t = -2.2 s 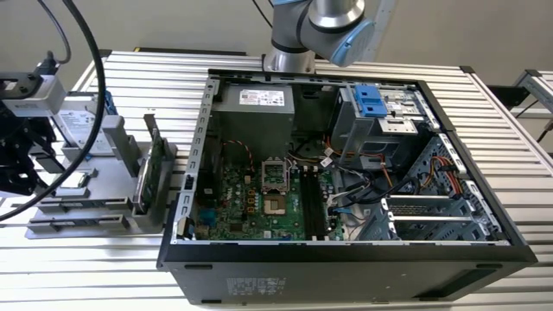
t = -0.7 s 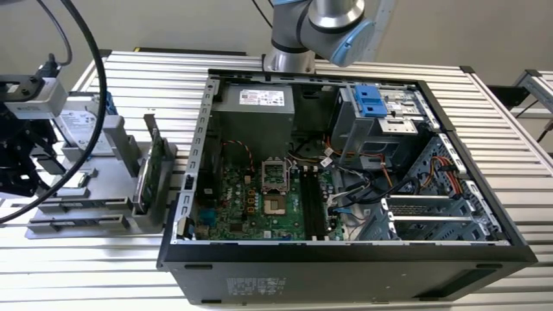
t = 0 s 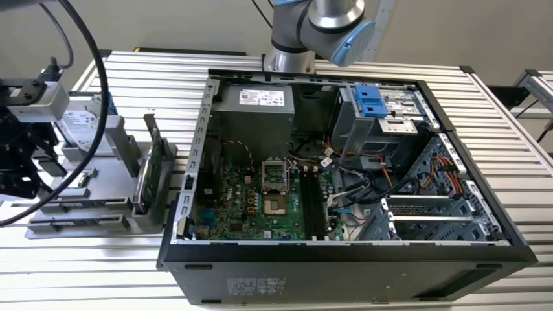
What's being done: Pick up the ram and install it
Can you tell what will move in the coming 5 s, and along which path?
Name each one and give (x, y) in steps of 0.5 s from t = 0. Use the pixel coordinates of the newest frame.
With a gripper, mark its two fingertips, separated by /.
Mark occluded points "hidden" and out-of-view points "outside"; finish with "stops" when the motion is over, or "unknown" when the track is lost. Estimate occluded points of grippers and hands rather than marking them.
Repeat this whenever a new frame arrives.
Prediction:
gripper: (42, 211)/(61, 161) (43, 213)/(62, 164) (44, 215)/(62, 165) (45, 216)/(63, 166) (46, 217)/(64, 167) (46, 217)/(64, 168) (47, 218)/(65, 169) stops

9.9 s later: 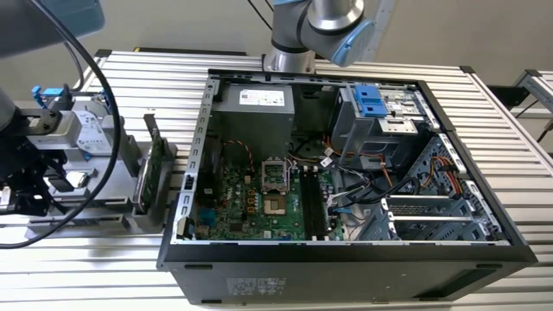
gripper: (52, 226)/(69, 177) (53, 227)/(69, 178) (53, 227)/(69, 179) (54, 228)/(70, 179) (54, 228)/(70, 179) (55, 229)/(71, 180) (55, 233)/(71, 184) (57, 239)/(73, 190) (62, 243)/(77, 194) (68, 245)/(82, 196) (71, 248)/(85, 199)

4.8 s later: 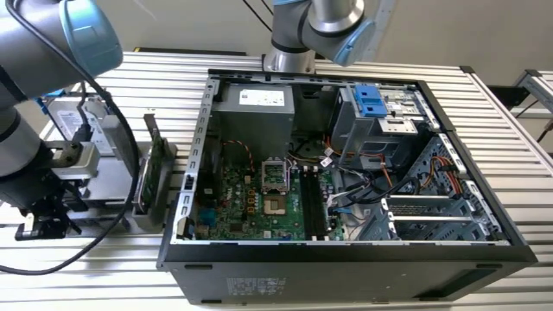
gripper: (70, 247)/(84, 198) (71, 248)/(85, 200) (71, 248)/(85, 200) (82, 226)/(82, 226) stops

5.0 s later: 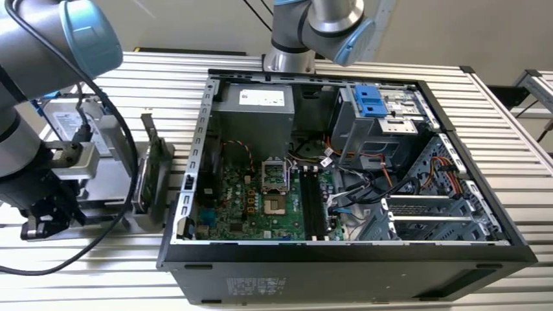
RAM stick: (73, 221) (72, 221) (71, 220) (71, 219) (69, 218) (67, 216) (65, 214) (63, 213) (62, 212) stops
gripper: (80, 224)/(80, 224) (80, 224)/(80, 224) (79, 223)/(79, 223) (78, 222)/(78, 222) (77, 221)/(77, 221) (75, 219)/(75, 219) (74, 218)/(74, 218) (73, 217)/(73, 217) stops

